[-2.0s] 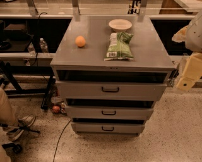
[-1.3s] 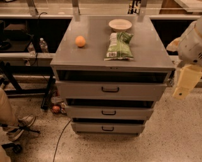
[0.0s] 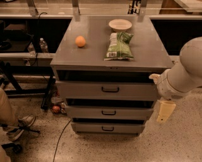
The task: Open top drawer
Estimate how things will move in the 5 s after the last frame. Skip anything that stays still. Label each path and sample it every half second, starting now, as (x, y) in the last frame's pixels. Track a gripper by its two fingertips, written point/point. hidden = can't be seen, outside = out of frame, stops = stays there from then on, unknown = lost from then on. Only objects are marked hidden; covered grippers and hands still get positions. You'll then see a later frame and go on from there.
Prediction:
robot gripper: (149, 77)/(160, 122) (145, 78)/(157, 120) (142, 78)/(153, 118) (141, 76)/(150, 115) (141, 74)/(148, 112) (139, 75)/(146, 111) (137, 76)/(144, 111) (134, 79)/(141, 112) (135, 80)/(140, 111) (135, 82)/(138, 108) (136, 85)/(137, 100)

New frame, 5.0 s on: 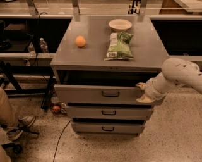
gray top drawer: (111, 90) (111, 91) (111, 91) (111, 92) (111, 93) (111, 93) (111, 93) (111, 93) (111, 93) (111, 94) (111, 98)
robot gripper: (136, 85)/(137, 100) (136, 86)/(137, 99) (136, 88)/(137, 98) (136, 90)/(138, 98) (136, 91)/(138, 101) (136, 89)/(140, 107) (137, 81)/(146, 117) (136, 83)/(145, 119) (136, 90)/(142, 118) (138, 95)/(140, 114) (141, 103)/(143, 116)

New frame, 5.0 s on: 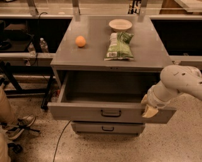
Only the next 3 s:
robot gripper: (141, 103)/(143, 116) (141, 103)/(143, 115) (144, 106)/(144, 119) (145, 110)/(146, 121) (146, 107)/(149, 126) (148, 101)/(153, 131) (149, 95)/(157, 136)

